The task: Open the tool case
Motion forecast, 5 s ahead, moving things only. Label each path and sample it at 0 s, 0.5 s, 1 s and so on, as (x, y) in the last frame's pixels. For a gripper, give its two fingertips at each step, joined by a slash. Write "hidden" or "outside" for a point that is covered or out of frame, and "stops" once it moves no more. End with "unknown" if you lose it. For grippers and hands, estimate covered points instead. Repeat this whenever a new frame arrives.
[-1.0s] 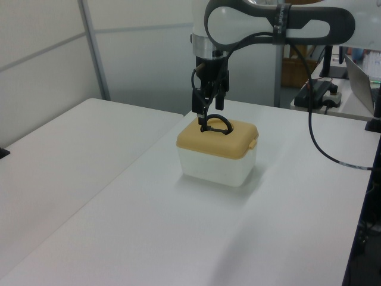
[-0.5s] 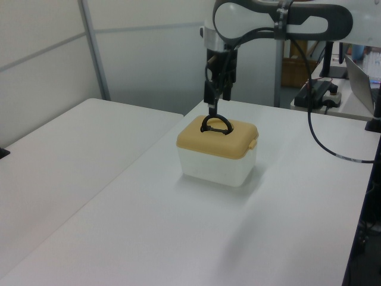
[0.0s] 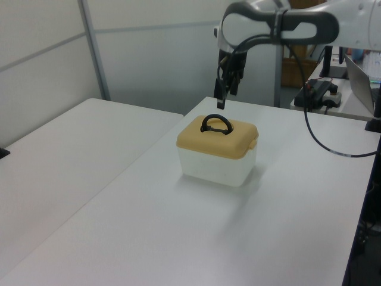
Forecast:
tan tool case lid with black handle: (217, 136) (217, 136) (217, 136) (217, 136) (217, 136) (217, 130) (204, 134) (181, 169) (177, 203) (177, 216) (177, 221)
gripper: (233, 95)/(221, 108) (231, 104)/(219, 117) (227, 115)/(215, 128) (221, 121)/(214, 128) (218, 124)/(217, 126) (217, 118)/(216, 119) (205, 118)/(204, 119) (179, 154)/(178, 155) (176, 190)/(175, 191) (176, 205)/(175, 207) (178, 208)/(175, 212)

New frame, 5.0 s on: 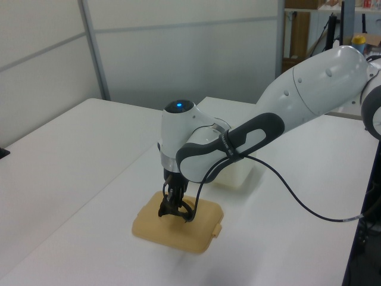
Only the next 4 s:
gripper: (178, 208)/(175, 212) (182, 166)/(172, 180) (207, 128)/(192, 145) (223, 112)/(208, 129) (226, 110)/(213, 127) (226, 110)/(213, 127) (224, 113)/(210, 130) stops

